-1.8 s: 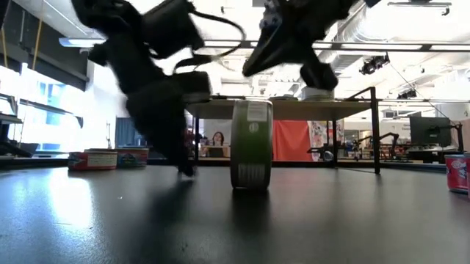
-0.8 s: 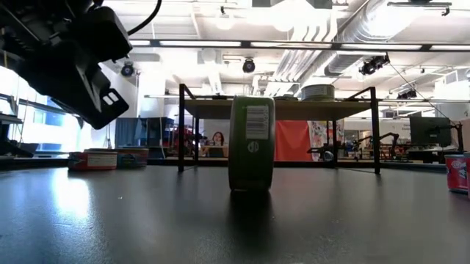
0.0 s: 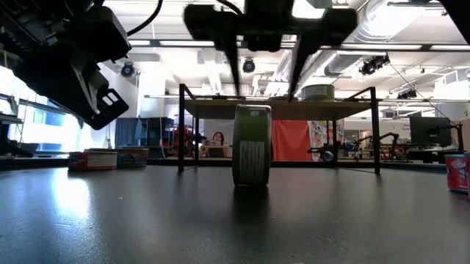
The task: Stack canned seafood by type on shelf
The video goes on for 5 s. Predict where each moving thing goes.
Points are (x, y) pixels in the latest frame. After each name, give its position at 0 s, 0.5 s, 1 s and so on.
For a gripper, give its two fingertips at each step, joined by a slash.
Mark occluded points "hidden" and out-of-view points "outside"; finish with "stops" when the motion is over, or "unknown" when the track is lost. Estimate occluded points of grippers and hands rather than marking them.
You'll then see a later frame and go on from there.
green can: (252, 145) (252, 146) (262, 142) (276, 98) (289, 44) (291, 37) (286, 60) (283, 78) (283, 87) stops
left gripper: (100, 130)/(96, 128) (100, 129)/(96, 128) (98, 130)/(94, 128) (133, 95)/(130, 95) (178, 51)/(175, 53) (200, 32)/(197, 35) (206, 30)/(203, 33) (210, 29)/(207, 32) stops
right gripper: (239, 98)/(289, 102) (233, 143)/(286, 143) (248, 150)/(279, 147) (265, 103)/(287, 100) (283, 46)/(300, 43) (287, 36)/(301, 37) (282, 58)/(293, 64) (279, 76)/(289, 84) (278, 85)/(290, 92) (279, 84)/(289, 93) (281, 82)/(288, 93)

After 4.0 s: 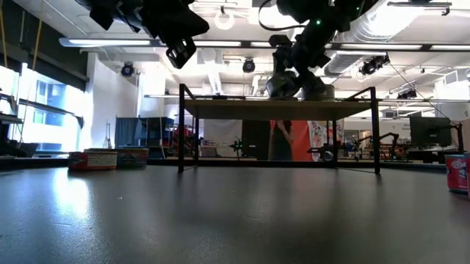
left gripper: (209, 27)/(206, 30) (209, 27)/(206, 30) (209, 27)/(206, 30) (209, 27)/(206, 30) (209, 27)/(206, 30) (209, 28)/(206, 30) (210, 28)/(207, 31) (211, 29)/(208, 32) (210, 27)/(207, 30) (203, 18)/(200, 21) (175, 1)/(172, 3)
right gripper: (278, 85)/(290, 92) (279, 84)/(289, 93) (281, 82)/(288, 93) (283, 81)/(286, 93) (282, 80)/(284, 93) (282, 79)/(284, 93) (283, 80)/(286, 93) (283, 81)/(290, 94) (278, 78)/(299, 91) (273, 58)/(301, 73) (302, 65)/(339, 76)

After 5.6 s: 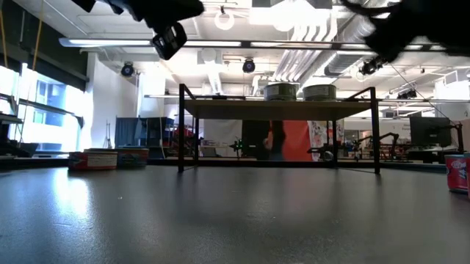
red tuna can: (464, 174) (464, 174) (417, 174) (373, 173) (333, 173) (294, 172) (276, 165) (265, 155) (253, 145) (244, 135) (243, 143)
left gripper: (204, 8)/(201, 12) (242, 45)/(238, 49) (166, 92)/(162, 94) (164, 117)/(160, 118) (187, 136)/(183, 137) (211, 155)/(206, 156) (214, 166)/(209, 168) (213, 175)/(208, 177) (211, 184)/(206, 187) (212, 186)/(207, 189) (218, 187)/(213, 189)
right gripper: outside outside (457, 175)/(461, 176) (428, 173)/(433, 175) (392, 171)/(398, 173) (357, 170)/(362, 172) (334, 156)/(339, 158) (314, 138)/(319, 141) (294, 121)/(299, 124) (271, 97)/(276, 101) (248, 74)/(252, 77)

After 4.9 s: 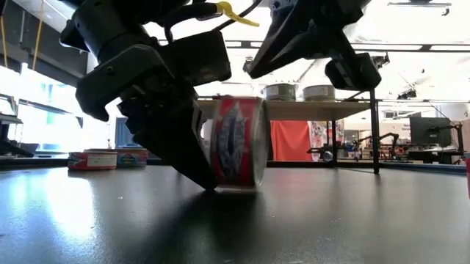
red tuna can: (239, 142) (257, 144) (257, 144) (257, 144) (257, 144) (257, 144) (258, 144) (255, 123) (224, 47) (220, 61) (230, 75)
left gripper: (216, 187)/(211, 189) (228, 186)/(223, 188) (211, 139)/(206, 142) (194, 93)/(190, 96) (180, 54)/(176, 57) (177, 47)/(173, 49) (173, 41)/(169, 43) (170, 38)/(166, 40) outside outside outside
right gripper: (249, 75)/(253, 78) (244, 69)/(248, 72) outside outside outside outside (224, 118)/(294, 119) (243, 104)/(276, 100) (223, 31)/(246, 35) (224, 45)/(237, 59) (235, 60)/(248, 73)

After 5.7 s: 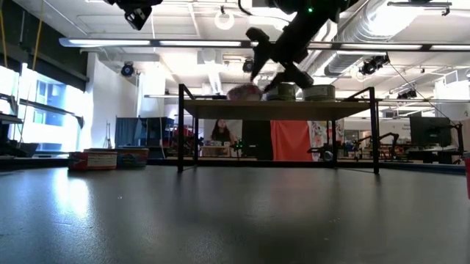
red tuna can: (469, 179) (469, 179) (469, 179) (469, 179) (469, 179) (469, 179) (463, 179) (437, 179) (411, 178) (390, 178) (390, 178)
left gripper: (162, 1)/(159, 3) (161, 5)/(158, 8) (162, 6)/(159, 9) (164, 7)/(161, 10) (164, 7)/(162, 11) outside outside outside outside (187, 160)/(179, 163) (266, 119)/(261, 123)
right gripper: (250, 81)/(263, 92) (253, 75)/(263, 84) (254, 95)/(257, 97) (255, 84)/(258, 84) (268, 59)/(271, 61) (292, 30)/(295, 33) outside outside outside (378, 110)/(383, 112) (431, 84)/(436, 86)

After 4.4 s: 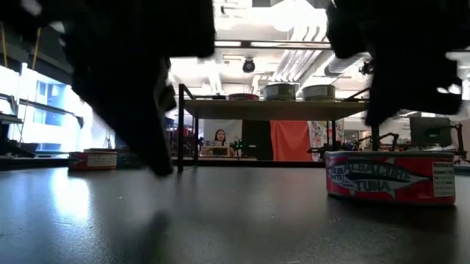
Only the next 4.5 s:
red tuna can: (390, 178) (390, 178) (390, 178) (388, 175) (370, 154) (342, 142) (337, 163) (338, 162) (335, 168) (330, 171)
left gripper: (171, 172)/(163, 175) (250, 109)/(245, 113) (314, 157)/(307, 162) (312, 191)/(304, 196) (314, 195)/(305, 199) (293, 190)/(286, 195) (279, 172)/(273, 176) (288, 159)/(282, 163) (293, 173)/(286, 178) (289, 174)/(282, 179)
right gripper: (366, 123)/(372, 126) (422, 55)/(427, 56) (448, 172)/(453, 174) (411, 169)/(417, 170) (378, 126)/(384, 129) (344, 77)/(350, 80) (369, 103)/(375, 107) (391, 161)/(397, 164) (378, 175)/(384, 179) (369, 172)/(375, 175)

